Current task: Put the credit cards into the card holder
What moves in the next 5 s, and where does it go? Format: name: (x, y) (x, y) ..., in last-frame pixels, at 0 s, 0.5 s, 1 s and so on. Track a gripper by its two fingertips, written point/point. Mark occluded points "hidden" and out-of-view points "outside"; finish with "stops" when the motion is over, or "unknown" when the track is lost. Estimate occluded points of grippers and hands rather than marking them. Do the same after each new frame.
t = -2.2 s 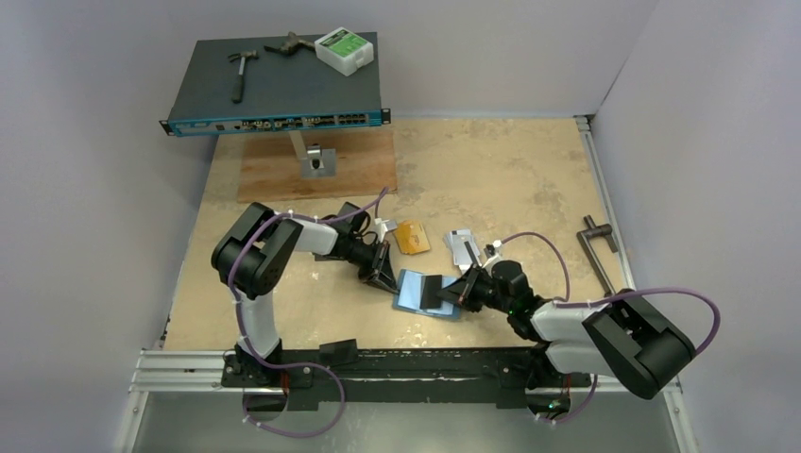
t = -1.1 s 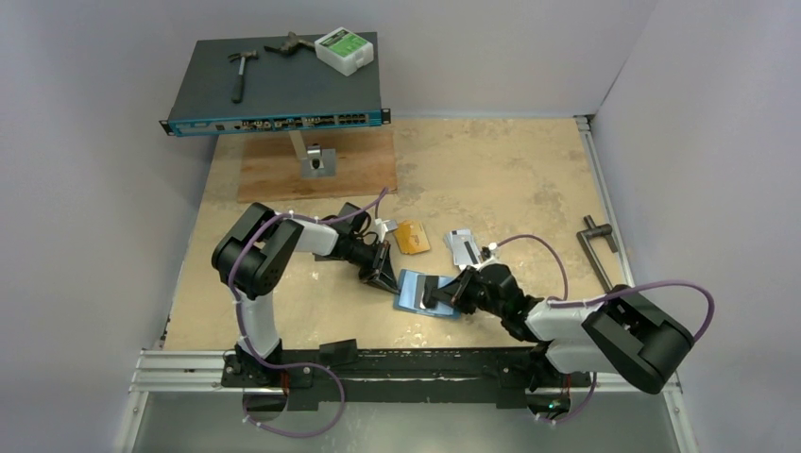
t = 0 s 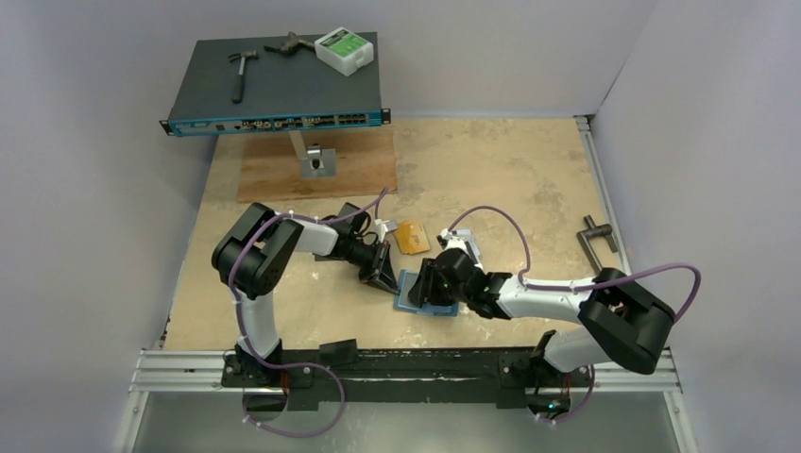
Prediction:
orange credit card: (413, 238) (413, 238) (410, 238) (409, 238) (409, 238) (409, 238) (417, 239) (427, 238) (429, 230) stops
robot's left gripper: (400, 292)/(401, 292) (389, 283)/(406, 279) (379, 266)/(397, 271) (366, 242)/(383, 255) (375, 212)/(394, 239) (372, 203)/(392, 228) (368, 203)/(389, 225) (374, 207)/(396, 226) (383, 216)/(401, 225) (391, 228)/(398, 228) (401, 240)/(402, 240)
robot's right gripper: (409, 294)/(422, 295) (414, 295)/(431, 295) (426, 248)/(449, 252) (415, 240)/(439, 242) (408, 232)/(431, 232) (414, 230)/(424, 230) (424, 230)/(428, 230) (435, 233)/(437, 233) (435, 218)/(436, 218) stops

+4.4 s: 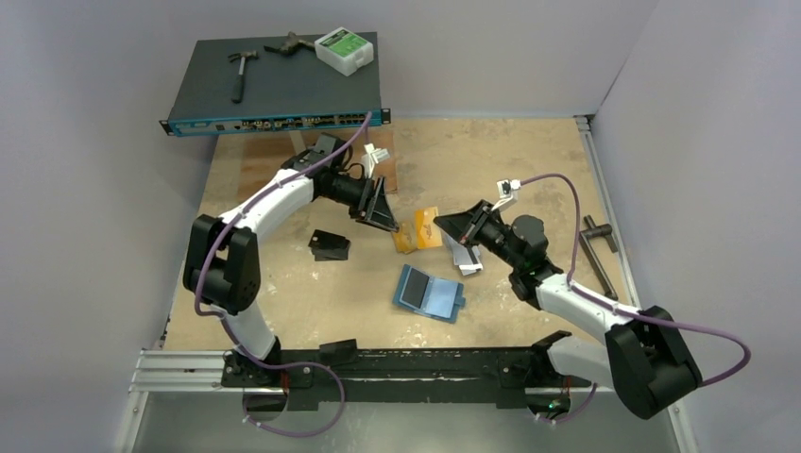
orange credit card: (428, 228) (426, 228) (423, 228) (424, 229) (416, 231) (411, 232) (409, 231) (408, 230) (408, 230) (408, 230) (412, 225)
robot's right gripper: (436, 218)/(437, 218) (436, 218)/(436, 219) (432, 218)/(433, 218) (433, 218)/(434, 219) (424, 221)/(424, 222) (417, 220)/(417, 221) (408, 229)/(410, 231) (407, 233)/(407, 233) (408, 236)/(408, 236) (407, 234)/(408, 234) (414, 225)/(414, 226)

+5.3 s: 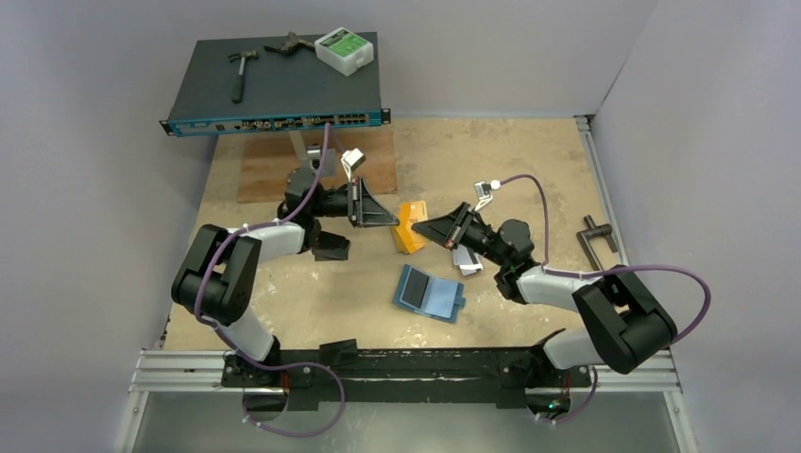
orange credit card: (414, 220) (424, 222) (436, 234) (442, 247) (452, 271) (462, 297) (466, 313) stops
robot's left gripper: (398, 222)/(398, 221) (391, 227)/(391, 227) (392, 223)/(392, 223) (393, 226)/(396, 225) (372, 231)/(394, 231) (385, 275)/(405, 278) (394, 281)/(408, 283) stops
robot's right gripper: (414, 224)/(414, 224) (426, 225)/(426, 226) (433, 235)/(433, 235) (441, 250)/(442, 250) (447, 266)/(448, 266) (462, 301)/(463, 302) (464, 315)/(465, 315) stops

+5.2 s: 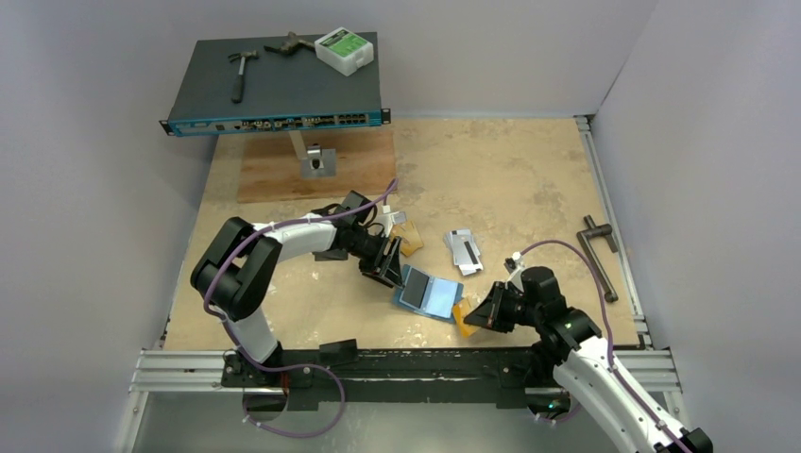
orange credit card: (466, 317) (467, 318) (465, 317) (461, 314) (458, 310) (455, 306) (449, 303) (443, 300) (442, 302) (445, 306) (448, 310)
robot's left gripper: (394, 285)/(404, 287) (394, 285)/(404, 287) (394, 285)/(404, 287) (394, 285)/(404, 287) (395, 286)/(404, 287) (395, 286)/(404, 287) (400, 285)/(407, 286) (401, 284)/(408, 285) (392, 285)/(406, 287) (394, 291)/(415, 293) (404, 295)/(420, 295)
robot's right gripper: (465, 319)/(466, 320) (465, 321)/(467, 321) (465, 320)/(466, 321) (460, 315)/(461, 316) (455, 309)/(456, 309) (453, 307)/(454, 307) (449, 299)/(450, 300) (442, 298)/(443, 298) (442, 299)/(443, 300) (447, 313)/(448, 313) (446, 311)/(447, 311)

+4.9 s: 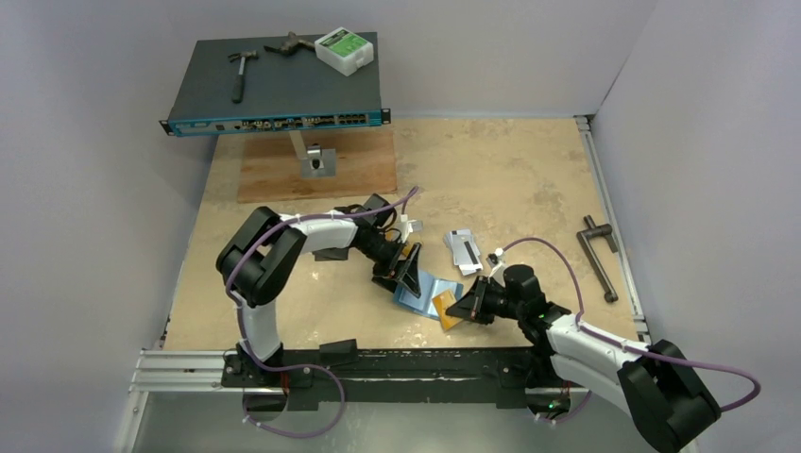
orange credit card: (448, 310) (447, 306) (445, 301) (444, 297) (444, 298) (443, 299) (443, 296) (442, 293) stops
robot's left gripper: (402, 294)/(420, 295) (413, 295)/(415, 295) (411, 297)/(415, 296) (413, 288)/(417, 287) (407, 284)/(417, 281) (410, 280)/(414, 279) (408, 283)/(411, 283) stops
robot's right gripper: (446, 311)/(447, 311) (446, 311)/(447, 311) (445, 299)/(446, 299) stops

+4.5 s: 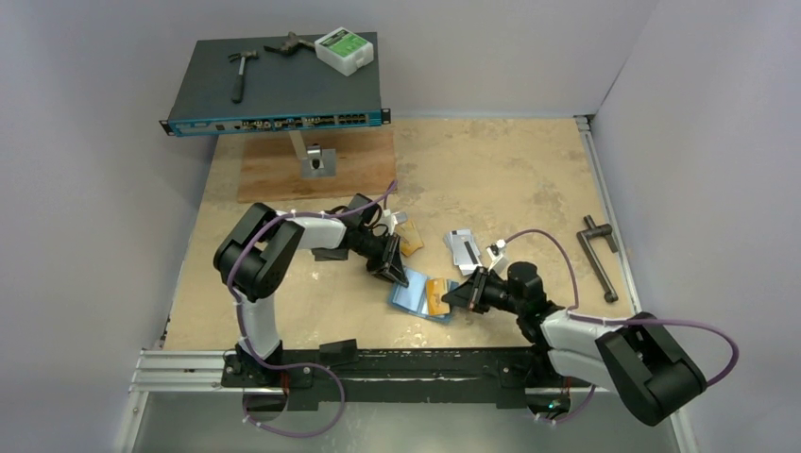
robot's left gripper: (406, 284)/(408, 284) (401, 284)/(406, 283) (398, 283)/(403, 282) (398, 283)/(402, 282) (398, 283)/(402, 283) (398, 283)/(402, 283) (398, 283)/(402, 282) (399, 283)/(403, 283) (401, 284)/(405, 283) (405, 284)/(408, 283) (388, 282)/(400, 278)

